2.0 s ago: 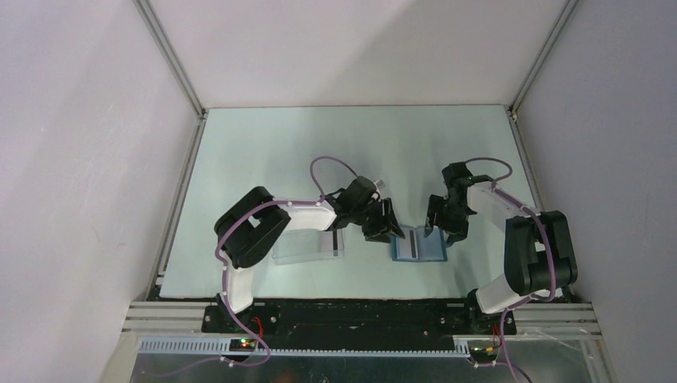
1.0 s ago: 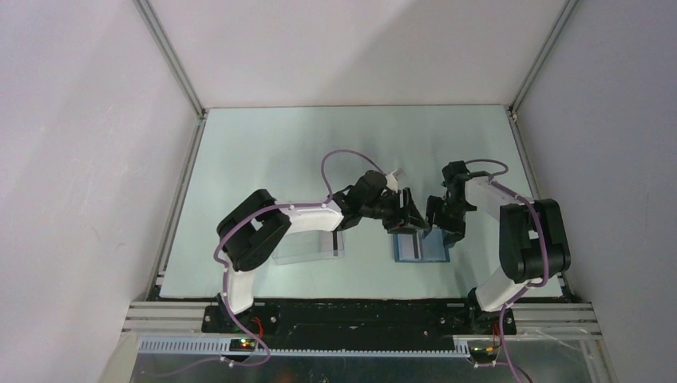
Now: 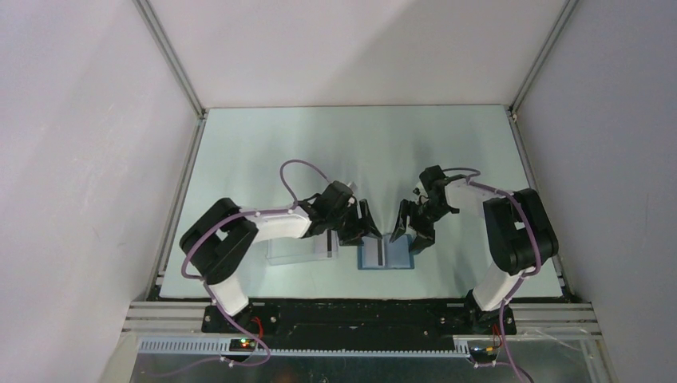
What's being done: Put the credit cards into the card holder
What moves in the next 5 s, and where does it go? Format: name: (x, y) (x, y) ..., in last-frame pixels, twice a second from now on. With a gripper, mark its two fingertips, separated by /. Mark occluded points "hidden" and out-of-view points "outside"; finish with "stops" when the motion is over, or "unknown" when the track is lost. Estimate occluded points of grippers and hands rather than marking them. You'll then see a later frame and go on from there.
blue card holder: (385, 252) (384, 252) (384, 252) (389, 253) (398, 253) (403, 252) (407, 251) stops
robot's left gripper: (364, 243)/(380, 237) (355, 243)/(374, 240) (358, 244)/(377, 241) (368, 243)/(383, 240) (386, 243)/(401, 240) (396, 244)/(410, 239) (404, 240)/(414, 235) (409, 244)/(416, 240) (411, 247)/(413, 246) (405, 246)/(405, 246) (404, 245)/(404, 245)
robot's right gripper: (391, 241)/(409, 250) (390, 242)/(407, 250) (391, 242)/(407, 250) (392, 243)/(407, 250) (392, 244)/(406, 251) (396, 243)/(412, 250) (408, 237)/(422, 244) (417, 237)/(431, 243) (421, 236)/(436, 242) (425, 234)/(438, 239) (427, 246)/(427, 246)

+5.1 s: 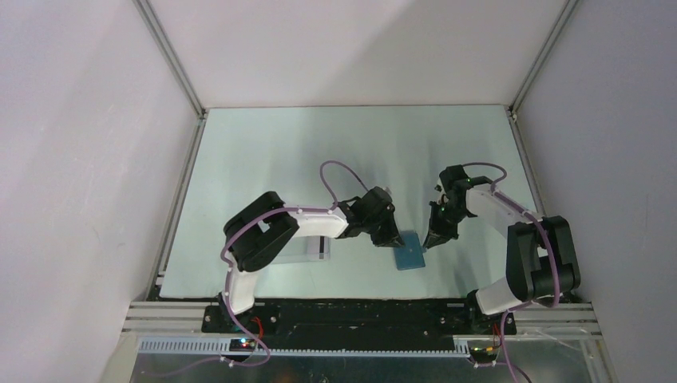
robot's left gripper: (404, 245)/(404, 245) (404, 245)/(404, 245) (401, 244)/(401, 244) (406, 242)/(409, 242) (405, 251)/(405, 251) (407, 251)/(407, 251) (406, 248)/(413, 246) stops
robot's right gripper: (427, 246)/(427, 246) (414, 248)/(414, 248) (400, 245)/(417, 250) (408, 222)/(421, 229) (419, 232)/(426, 236) (412, 241)/(415, 243) stops

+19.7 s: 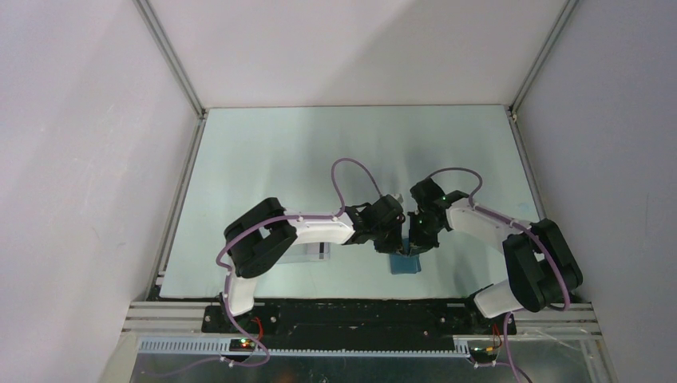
robot's right gripper: (410, 254)/(410, 254) (411, 255)/(411, 255) (415, 240)/(415, 240) (411, 244)/(411, 244) (409, 246)/(409, 246) (408, 252)/(408, 252) (406, 253)/(406, 253) (406, 257)/(406, 257) (407, 257)/(407, 257) (408, 244)/(408, 244) (407, 246)/(407, 246)

